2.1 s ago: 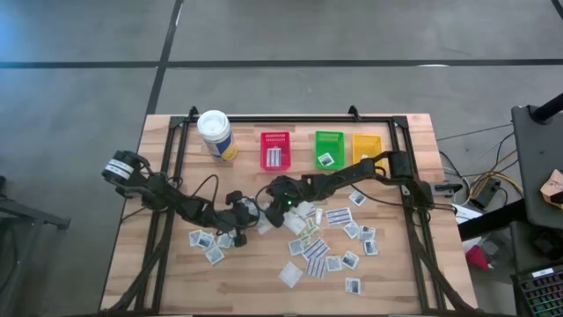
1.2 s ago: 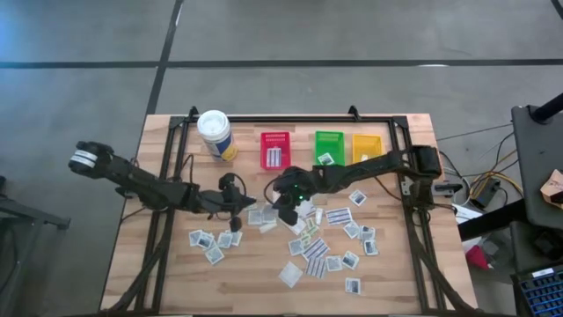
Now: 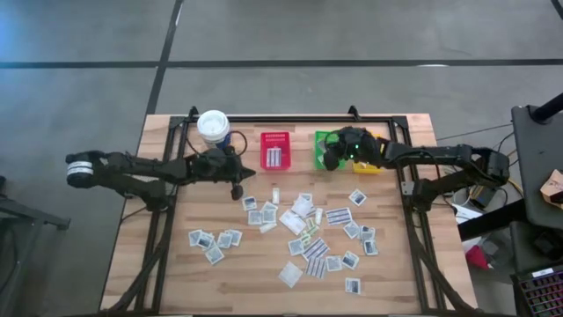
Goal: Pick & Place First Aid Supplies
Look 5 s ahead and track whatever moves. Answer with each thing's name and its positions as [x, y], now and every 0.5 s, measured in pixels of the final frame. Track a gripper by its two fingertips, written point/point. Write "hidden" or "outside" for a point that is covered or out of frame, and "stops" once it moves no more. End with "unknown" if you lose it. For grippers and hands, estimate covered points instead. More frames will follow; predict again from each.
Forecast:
small square wipe packet: [323, 146] [327, 150] [329, 152] [329, 153] [330, 154] stops
robot's left gripper: [255, 172]/[255, 172] [252, 176]/[252, 176] [254, 173]/[254, 173] [251, 180]/[251, 180] [250, 197]/[250, 197] [251, 203]/[251, 203] [252, 198]/[252, 198] [254, 198]/[254, 198] [250, 208]/[250, 209] [252, 209]/[252, 209] [259, 217]/[259, 217]
robot's right gripper: [327, 146]/[327, 146] [332, 150]/[332, 150] [333, 151]/[333, 151] [333, 152]/[333, 152] [333, 152]/[333, 152] [333, 152]/[333, 152] [333, 153]/[334, 153] [327, 151]/[330, 149] [315, 180]/[316, 178] [311, 187]/[312, 185] [297, 196]/[298, 193]

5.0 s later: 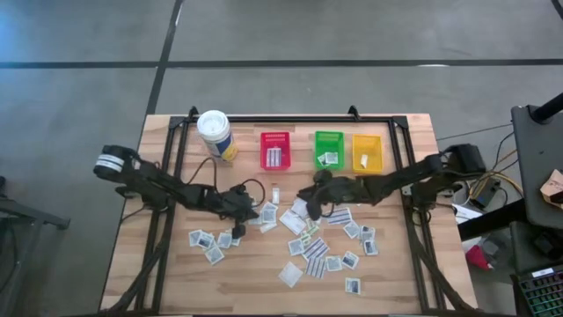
small square wipe packet: [254, 217] [254, 217] [254, 217] [254, 217] [254, 217] [254, 216] [254, 215] [255, 214] [257, 212] [261, 210] [267, 206]
robot's left gripper: [259, 217]/[259, 217] [254, 227]/[254, 227] [250, 224]/[250, 224] [249, 223]/[249, 223] [249, 223]/[249, 223] [249, 223]/[249, 223] [251, 223]/[251, 223] [252, 223]/[252, 223] [254, 222]/[254, 222] [255, 219]/[255, 219] [257, 217]/[257, 217]
robot's right gripper: [297, 196]/[298, 193] [276, 206]/[278, 202] [262, 212]/[264, 207] [258, 210]/[261, 205] [255, 215]/[259, 211] [258, 219]/[261, 215] [260, 218]/[262, 216] [263, 221]/[266, 219] [264, 222]/[264, 222] [267, 219]/[267, 219] [271, 212]/[271, 212]

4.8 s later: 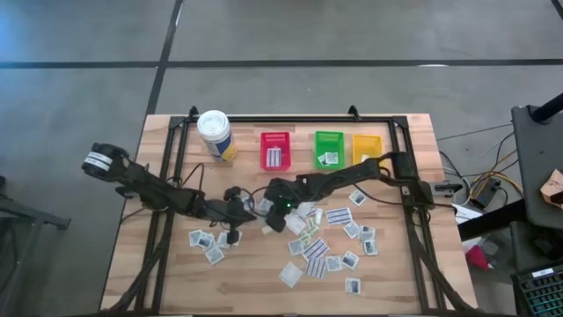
small square wipe packet: [263, 208] [272, 203] [306, 171] [322, 156] [331, 149] [330, 153] stops
robot's left gripper: [256, 218]/[256, 218] [257, 214]/[257, 214] [258, 208]/[258, 208] [259, 199]/[259, 199] [259, 195]/[259, 195] [259, 197]/[259, 197] [259, 198]/[259, 198] [258, 203]/[258, 203] [257, 210]/[257, 210] [256, 227]/[256, 227] [262, 234]/[262, 234]
robot's right gripper: [268, 217]/[268, 217] [279, 203]/[279, 203] [310, 175]/[310, 175] [328, 150]/[328, 150] [333, 154]/[333, 154] [331, 158]/[331, 158] [330, 158]/[333, 156] [327, 156]/[330, 153] [316, 185]/[317, 183] [304, 205]/[305, 203] [292, 217]/[293, 215]

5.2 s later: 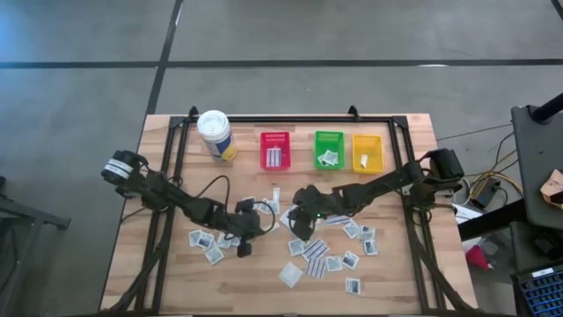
robot's right gripper: [288, 218]/[289, 216] [283, 225]/[284, 223] [284, 225]/[284, 222] [282, 225]/[281, 222] [277, 224]/[276, 221] [280, 224]/[279, 221] [279, 233]/[278, 230] [278, 233]/[276, 229] [277, 229]/[274, 223] [275, 224]/[273, 219] [275, 223]/[274, 220]

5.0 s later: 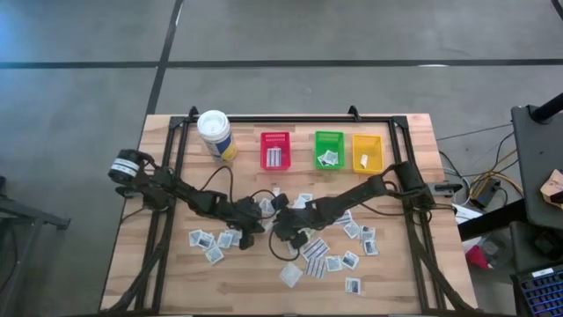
robot's left gripper: [264, 231]/[264, 231] [265, 230]/[265, 230] [264, 224]/[264, 224] [259, 221]/[259, 221] [262, 224]/[262, 224] [262, 225]/[262, 225] [262, 227]/[262, 227] stops

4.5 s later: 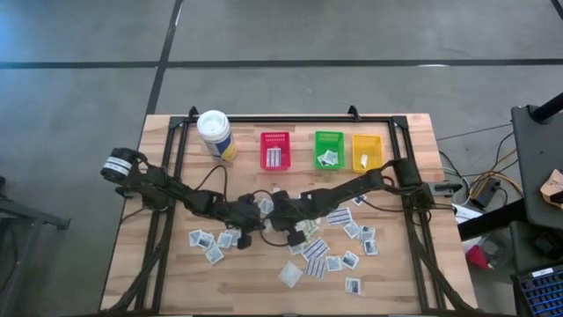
narrow white wrapped bandage: [267, 226] [267, 226] [267, 226] [267, 225] [267, 225] [267, 225] [267, 225] [267, 225] [268, 226] [275, 222] [297, 195]
robot's left gripper: [265, 228]/[265, 229] [264, 230]/[264, 230] [264, 229]/[264, 229] [262, 230]/[262, 230] [262, 230]/[262, 230] [262, 230]/[262, 230] [262, 230]/[262, 230] [262, 229]/[262, 229] [264, 228]/[264, 228] [263, 217]/[263, 217] [258, 204]/[258, 204]
robot's right gripper: [276, 224]/[276, 224] [276, 224]/[276, 224] [278, 222]/[277, 217] [276, 220]/[279, 214] [273, 218]/[277, 214] [272, 221]/[275, 218] [271, 222]/[273, 220] [272, 222]/[272, 222] [273, 224]/[273, 223] [278, 219]/[278, 219] [294, 199]/[294, 199]

